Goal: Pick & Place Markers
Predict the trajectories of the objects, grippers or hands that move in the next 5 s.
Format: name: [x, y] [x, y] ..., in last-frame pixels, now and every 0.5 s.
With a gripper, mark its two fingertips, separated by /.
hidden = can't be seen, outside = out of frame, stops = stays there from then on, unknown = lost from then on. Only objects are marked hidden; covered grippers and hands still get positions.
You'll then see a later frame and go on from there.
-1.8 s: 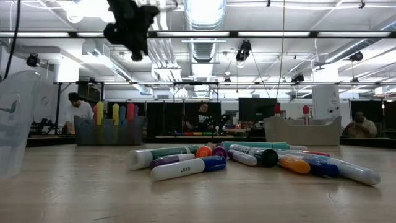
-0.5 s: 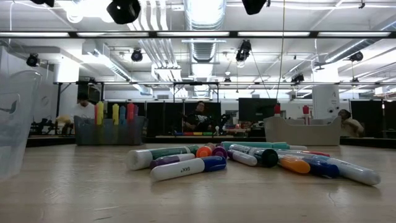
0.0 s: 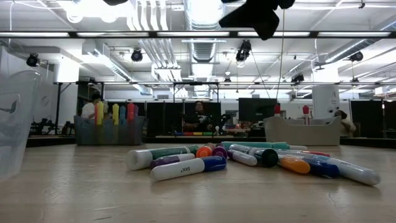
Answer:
robot's right gripper: [221, 3]/[220, 26] [229, 60]/[235, 71] [229, 79]/[235, 87] [238, 103]/[245, 107] [245, 129]/[252, 129] [250, 141]/[256, 140] [251, 142]/[258, 141] [256, 146]/[261, 145] [257, 146]/[261, 145] [257, 146]/[261, 145] [263, 150]/[266, 149]

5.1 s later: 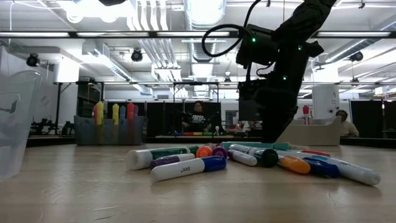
teal highlighter: [256, 146] [257, 147] [257, 147] [257, 147] [257, 147] [257, 147] [257, 147] [251, 132] [244, 114] [234, 78] [225, 46]
robot's left gripper: outside outside outside outside outside outside outside outside outside outside [159, 8]/outside
robot's right gripper: [264, 151]/[267, 150] [265, 151]/[266, 150] [256, 138]/[257, 138] [255, 134]/[256, 135] [253, 131]/[255, 133] [254, 139]/[256, 141] [258, 155]/[260, 155] [259, 154]/[259, 154] [246, 127]/[246, 128] [239, 80]/[238, 83] [227, 45]/[226, 49]

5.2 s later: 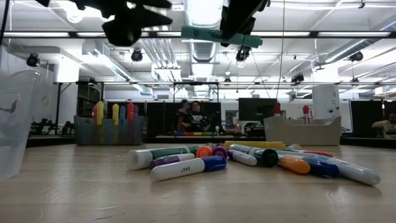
teal highlighter: [222, 37] [222, 34] [223, 32] [223, 32] [223, 32] [214, 42] hidden hidden hidden hidden hidden
robot's left gripper: [168, 20]/[168, 6] [183, 24]/[183, 10] [187, 32]/[188, 18] [187, 29]/[187, 15] [188, 27]/[188, 19] [183, 44]/[184, 38] [166, 14]/[167, 8] outside outside outside outside
robot's right gripper: [226, 39]/[225, 44] [229, 34]/[228, 39] [229, 34]/[228, 39] [228, 34]/[227, 39] [228, 34]/[227, 39] outside/[227, 16] outside/[223, 5] [195, 6]/[198, 14] outside outside outside

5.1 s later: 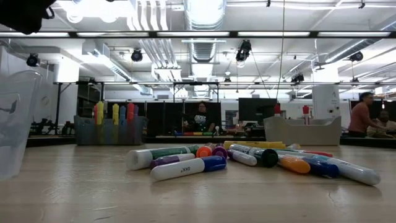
teal highlighter: hidden hidden hidden hidden hidden hidden hidden [197, 13] [210, 32] [203, 25] [201, 23]
robot's left gripper: outside outside outside outside outside outside [159, 2]/outside [150, 2]/outside outside [162, 8]/outside [165, 5]/outside
robot's right gripper: outside outside outside outside outside outside outside [199, 18]/[200, 23] [214, 41]/[214, 46] [206, 26]/[206, 32] [205, 26]/[205, 31]

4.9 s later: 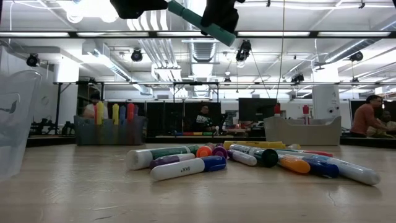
teal highlighter: [201, 23] [201, 22] [201, 22] [201, 22] [202, 22] [195, 25] [186, 29] [153, 43] [128, 57] [119, 69] [116, 81]
robot's left gripper: [165, 5]/outside [175, 10]/outside [175, 8]/outside [174, 9]/outside [175, 11]/[174, 1] [175, 8]/[173, 2] [167, 12]/[166, 7] [137, 26]/[137, 22] [121, 33]/[122, 31] [113, 49]/[115, 48] [110, 62]/[112, 61]
robot's right gripper: [205, 26]/[205, 31] [205, 25]/[205, 31] [205, 26]/[205, 31] [205, 26]/[205, 31] [205, 26]/[205, 31] [205, 26]/[205, 31] [205, 24]/[205, 38] [193, 34]/[197, 44] outside outside outside

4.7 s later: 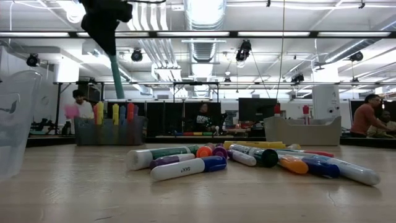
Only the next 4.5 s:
teal highlighter: [116, 74] [115, 86] [114, 94] [113, 101] [114, 105] [118, 109] [119, 111] [119, 113] [118, 117] [117, 121]
robot's left gripper: [111, 55]/[113, 54] [111, 66]/[113, 65] [113, 78]/[115, 77] [111, 81]/[113, 80] [114, 86]/[116, 86] [116, 90]/[118, 89] [118, 90]/[120, 90] [117, 93]/[119, 92] [118, 95]/[119, 94] [114, 100]/[116, 100]

